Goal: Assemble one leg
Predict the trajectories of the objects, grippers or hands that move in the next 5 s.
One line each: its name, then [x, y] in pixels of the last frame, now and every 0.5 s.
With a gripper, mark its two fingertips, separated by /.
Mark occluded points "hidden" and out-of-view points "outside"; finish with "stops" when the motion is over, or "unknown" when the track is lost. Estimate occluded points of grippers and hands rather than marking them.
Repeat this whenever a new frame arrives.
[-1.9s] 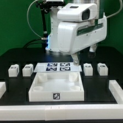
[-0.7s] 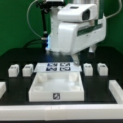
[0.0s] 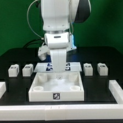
white square tabletop: [57, 87] [57, 87] [58, 89] [61, 89] [74, 91] [88, 93] stops
gripper: [59, 78]/[58, 71] [58, 80]/[58, 74] [57, 77]/[57, 77] [59, 78]/[59, 77] [77, 81]/[77, 80] [84, 83]/[84, 83] [84, 83]/[84, 83] [85, 87]/[83, 80] [85, 87]/[83, 79] [88, 72]/[89, 67] [96, 66]/[107, 61]

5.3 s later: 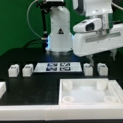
white table leg with tags: [103, 69] [103, 69] [103, 69] [103, 69] [103, 69] [103, 67] [104, 64] [104, 61] [104, 56] [104, 51] [109, 54]
gripper: [95, 65]/[111, 62] [100, 64]/[117, 62] [99, 65]/[116, 64] [98, 66]/[114, 66] [97, 68]/[113, 68] [100, 68]/[111, 69] [102, 68]/[109, 68] [98, 58]/[106, 57] [97, 57]/[104, 56] [98, 47]/[107, 46] [100, 60]/[109, 59]

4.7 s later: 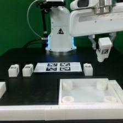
white table leg with tags: [104, 49] [112, 58] [111, 64] [109, 66] [111, 78] [113, 82] [112, 84] [111, 86] stops
gripper: [98, 49]/[107, 48] [106, 57]/[116, 55] [105, 63]/[115, 62] [102, 67]/[113, 66] [103, 78]/[114, 77] [106, 80]/[116, 78] [104, 82]/[114, 80] [103, 84]/[114, 82] [97, 85]/[119, 82] [98, 81]/[121, 78] [99, 80]/[122, 75]

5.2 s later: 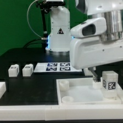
white square tabletop: [86, 92] [86, 92] [89, 91] stops
white table leg with tags: [110, 86] [110, 86] [111, 85] [112, 86] [112, 86] [112, 86] [112, 86] [112, 86] [112, 86] [112, 87] [112, 88]
gripper: [100, 80]/[122, 75] [103, 81]/[120, 77] [105, 80]/[117, 79] [107, 80]/[115, 83] [109, 79]/[118, 85] [102, 80]/outside [101, 85]/outside [105, 84]/[120, 83] [107, 84]/[118, 86] [110, 84]/[116, 88] [104, 81]/[122, 87]

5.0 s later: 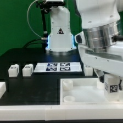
gripper: [104, 81]/[122, 87] [101, 84]/outside [101, 87]/[120, 84] [105, 85]/[116, 85] [110, 82]/[116, 86] [110, 81]/[115, 88] [104, 80]/outside [102, 85]/outside [108, 85]/[121, 85] [108, 83]/[118, 86] [112, 83]/[116, 87]

